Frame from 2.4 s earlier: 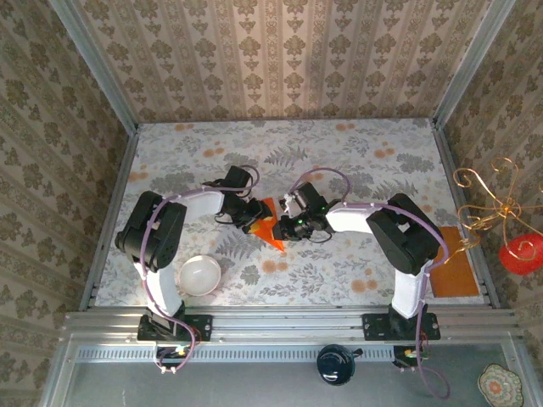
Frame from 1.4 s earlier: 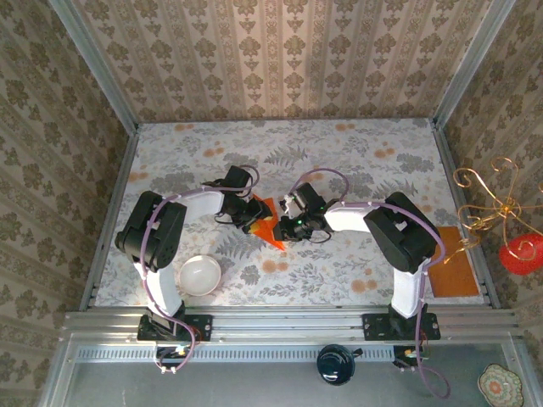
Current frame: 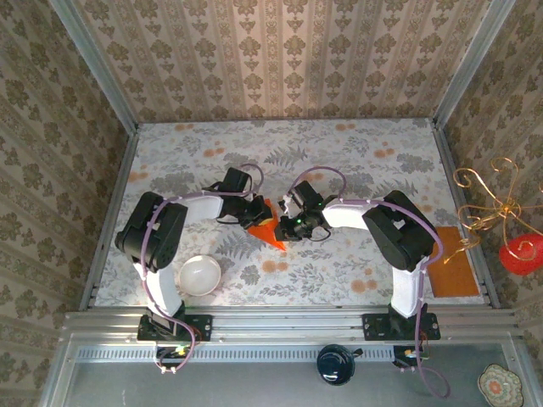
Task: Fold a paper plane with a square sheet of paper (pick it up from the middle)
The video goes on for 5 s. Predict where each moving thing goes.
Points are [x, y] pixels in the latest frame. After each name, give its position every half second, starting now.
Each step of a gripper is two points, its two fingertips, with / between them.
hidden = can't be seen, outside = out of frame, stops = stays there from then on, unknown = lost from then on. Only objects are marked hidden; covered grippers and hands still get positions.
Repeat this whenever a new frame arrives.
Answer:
robot's right gripper: [277, 238]/[279, 238] [276, 238]/[279, 238] [275, 237]/[280, 237] [280, 220]/[285, 220] [273, 231]/[276, 231] [274, 236]/[277, 236] [276, 238]/[278, 238] [281, 245]/[283, 245] [290, 255]/[292, 255] [276, 232]/[277, 232] [276, 236]/[277, 236]

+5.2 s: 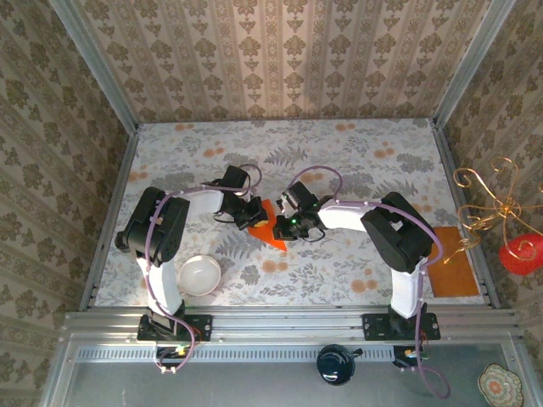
robot's left gripper: [267, 222]/[267, 221] [273, 227]/[274, 227] [271, 227]/[272, 227] [250, 208]/[250, 208] [234, 197]/[235, 197] [265, 208]/[265, 208] [263, 214]/[264, 213] [263, 214]/[263, 213] [263, 214]/[263, 213] [262, 212]/[263, 212] [240, 193]/[249, 186]
robot's right gripper: [276, 236]/[277, 236] [277, 237]/[277, 237] [278, 237]/[278, 237] [278, 238]/[279, 238] [278, 237]/[279, 237] [278, 237]/[278, 237] [275, 233]/[276, 233] [266, 223]/[266, 223] [276, 237]/[277, 237] [294, 253]/[294, 253] [273, 212]/[281, 212]

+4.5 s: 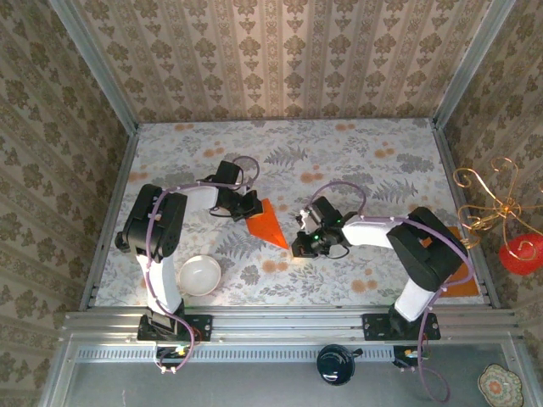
orange folded paper: [264, 221] [263, 221] [263, 221] [263, 205] [262, 188] [262, 178] [261, 170] [261, 168] [259, 173] [251, 177] [237, 188]
robot's left gripper: [262, 212]/[263, 212] [240, 193]/[249, 186] [223, 212]/[237, 198] [227, 207]/[241, 194] [249, 191]/[261, 182] [260, 182]/[267, 176] [265, 172]/[268, 170] [266, 173]/[268, 172] [262, 179]/[263, 178] [254, 183]/[257, 183] [245, 195]/[247, 197]
robot's right gripper: [294, 253]/[294, 253] [272, 211]/[281, 212] [268, 214]/[273, 214] [269, 208]/[270, 208] [272, 178]/[272, 178] [270, 167]/[271, 167] [271, 160]/[272, 160] [273, 159]/[274, 160] [282, 161]/[287, 167] [307, 168]/[320, 173] [318, 177]/[332, 183]

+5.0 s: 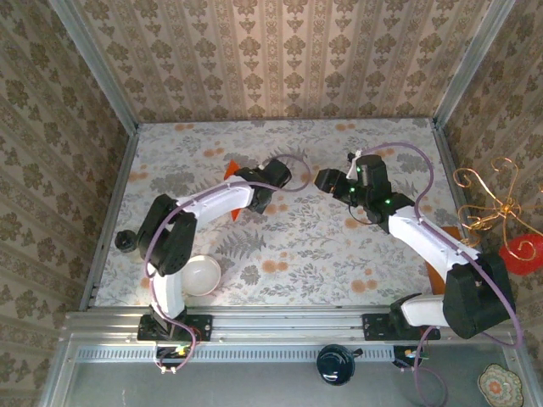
orange folded paper: [237, 188] [252, 197] [257, 206] [261, 209] [261, 209] [259, 209] [266, 211] [275, 211] stops
robot's left gripper: [245, 195]/[247, 196] [250, 203]/[252, 204] [256, 210]/[260, 213] [274, 214]/[286, 217] [246, 211]/[259, 208] [246, 212]/[258, 209] [254, 217]/[262, 213] [265, 220]/[272, 214] [264, 220]/[270, 214] stops
robot's right gripper: [318, 176]/[332, 183] [331, 182]/[344, 190] [336, 184]/[349, 193] [336, 185]/[349, 195] [329, 188]/[342, 198] [324, 192]/[337, 202] [305, 208]/[318, 216] [290, 221]/[299, 228] [285, 215]/[294, 221] stops

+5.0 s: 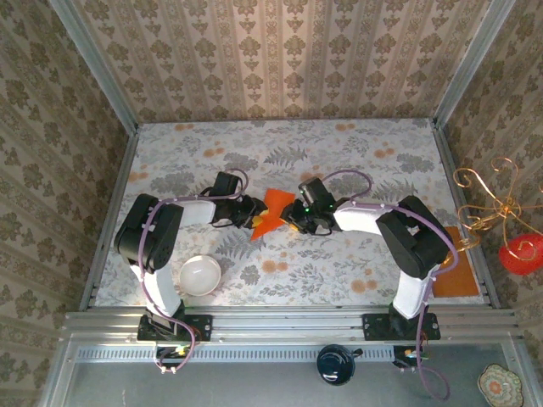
orange folded paper: [271, 212] [271, 212] [270, 211] [273, 208] [281, 204] [289, 200] [293, 199] [298, 205] [302, 208] [302, 209] [301, 213]
robot's left gripper: [263, 219]/[268, 212] [263, 219]/[268, 212] [263, 219]/[268, 211] [262, 220]/[268, 212] [254, 215]/[270, 207] [268, 214]/[286, 224] [281, 210]/[292, 221] [285, 213]/[289, 218] [285, 218]/[287, 220] [289, 219]/[290, 219] [295, 223]/[295, 223]
robot's right gripper: [284, 217]/[292, 223] [282, 217]/[289, 222] [278, 213]/[282, 216] [281, 215]/[282, 216] [289, 208]/[289, 208] [298, 205]/[298, 205] [299, 205]/[300, 205] [299, 208]/[300, 209] [307, 195]/[319, 210] [315, 202]/[329, 214] [308, 208]/[323, 217]

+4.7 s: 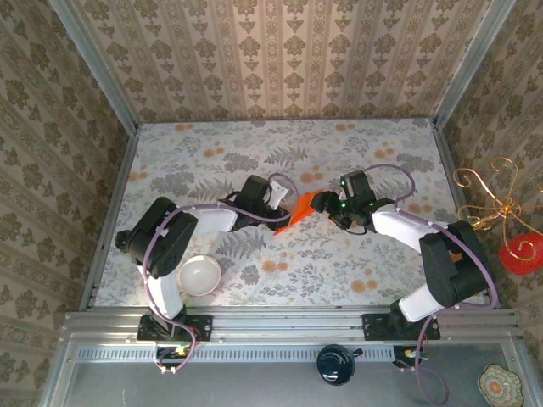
robot's left gripper: [291, 218]/[291, 218] [297, 223]/[298, 223] [298, 222]/[299, 222] [299, 222]/[299, 222] [299, 223]/[299, 222] [295, 225]/[299, 223] [286, 226]/[293, 224] [285, 231]/[291, 231] [285, 233]/[289, 233] [285, 233]/[289, 233] [282, 237]/[286, 237]

